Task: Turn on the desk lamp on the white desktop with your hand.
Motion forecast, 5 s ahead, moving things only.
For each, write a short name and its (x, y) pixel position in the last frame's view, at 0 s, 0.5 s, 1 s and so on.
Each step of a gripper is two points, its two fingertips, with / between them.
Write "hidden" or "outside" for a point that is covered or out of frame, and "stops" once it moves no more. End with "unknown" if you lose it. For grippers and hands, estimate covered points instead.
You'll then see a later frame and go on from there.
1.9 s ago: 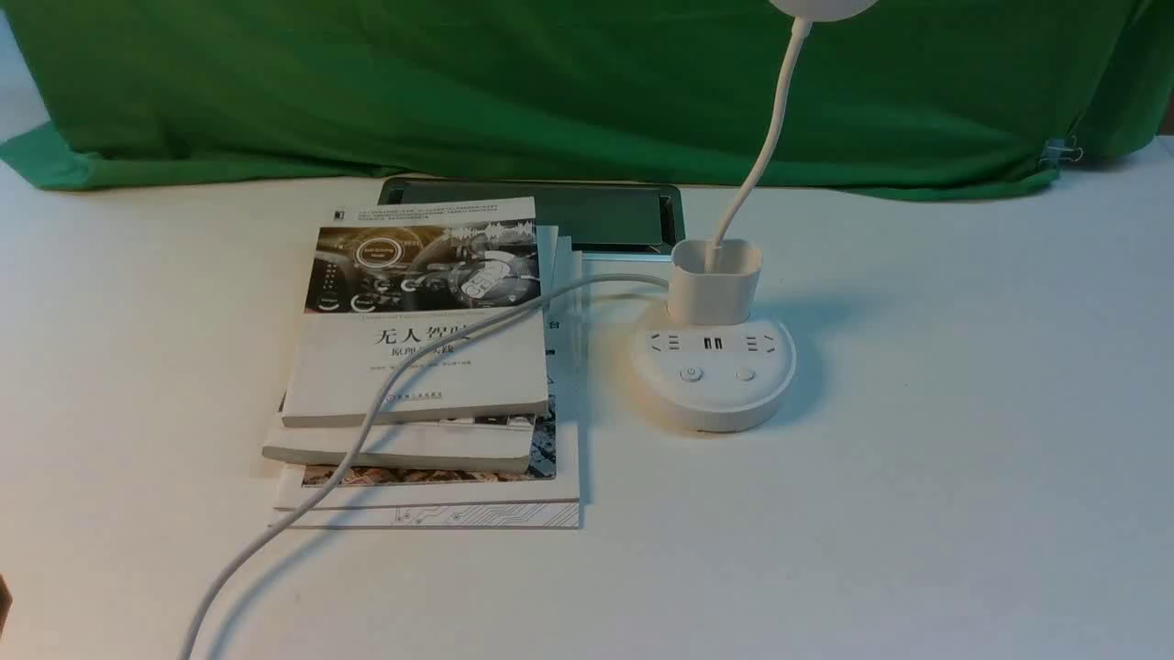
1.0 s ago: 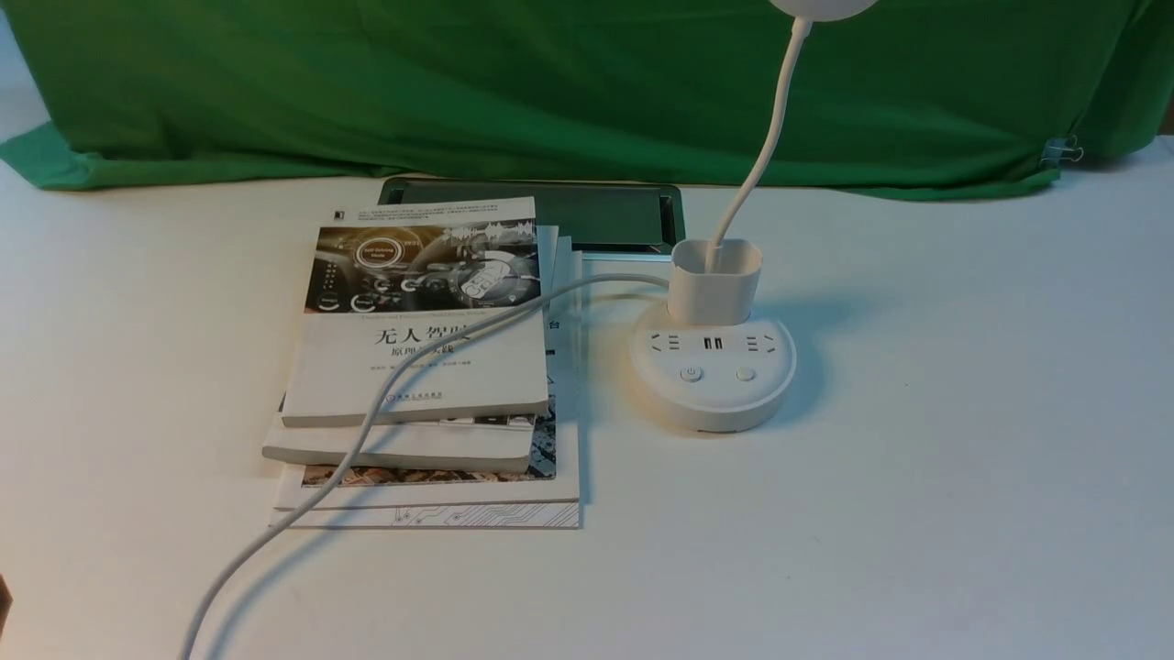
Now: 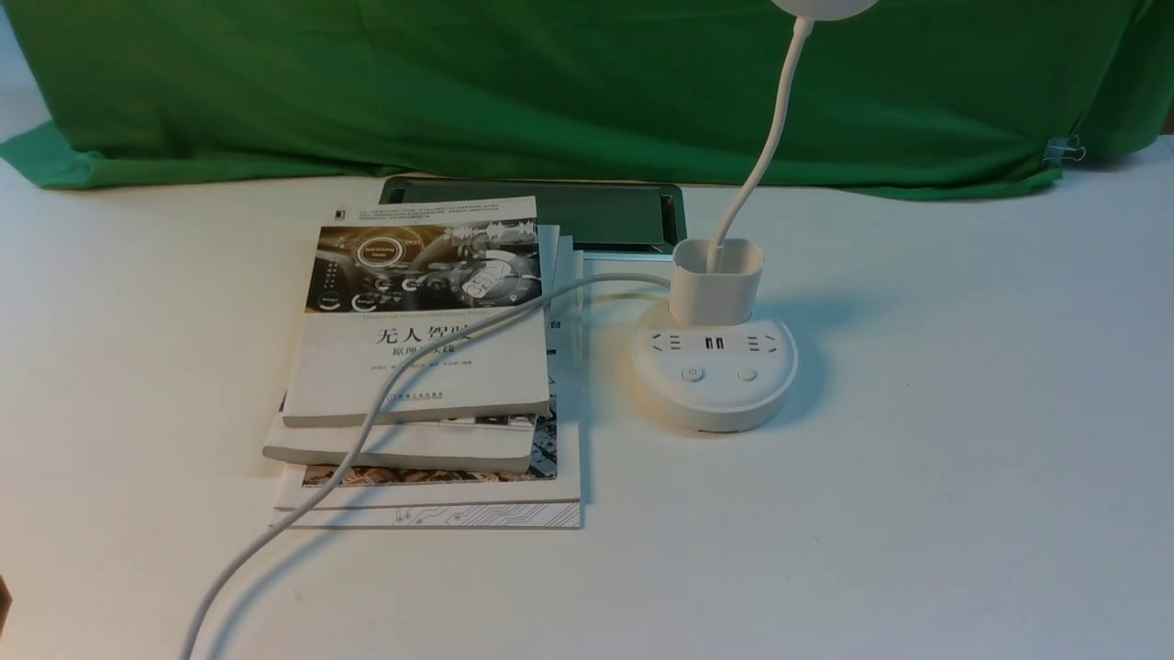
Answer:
robot's right gripper: outside outside (962, 278)/(966, 275) (786, 332)/(790, 329) (750, 354)/(753, 350) (741, 356)/(745, 353) (743, 348)/(746, 345) (745, 353)/(749, 349) (740, 355)/(744, 351) (756, 308)/(760, 305) (751, 362)/(755, 359)

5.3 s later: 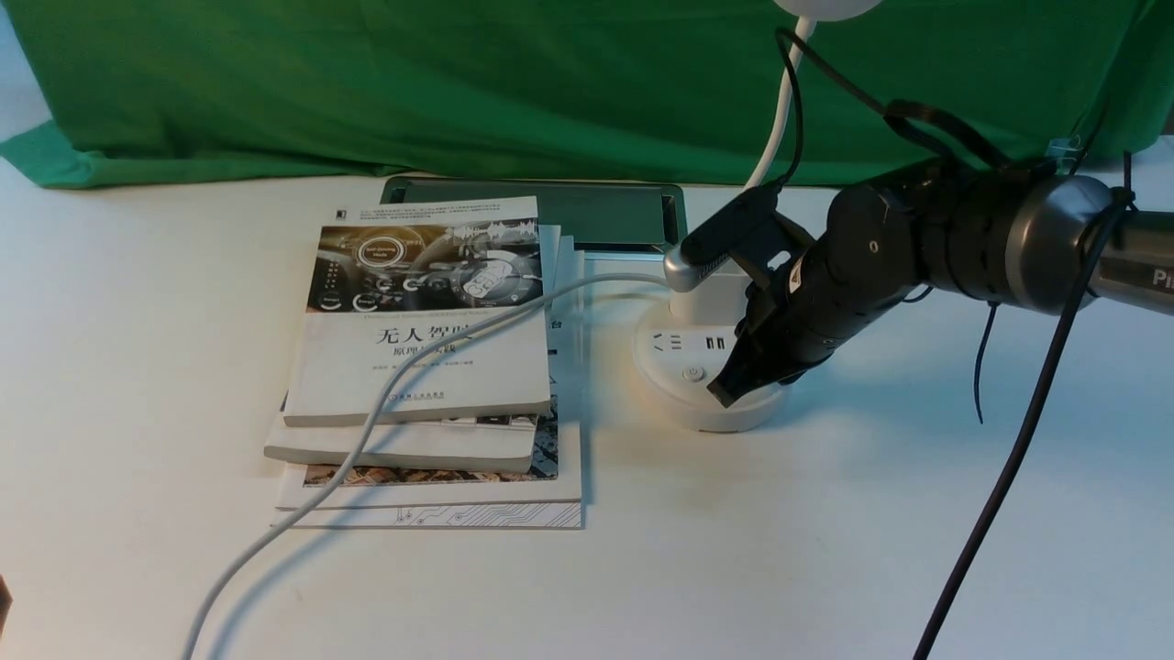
robot's right gripper: (749, 365)/(753, 362) (740, 368)/(743, 365) (835, 189)/(841, 186) (1163, 213)/outside outside outside outside outside outside outside outside

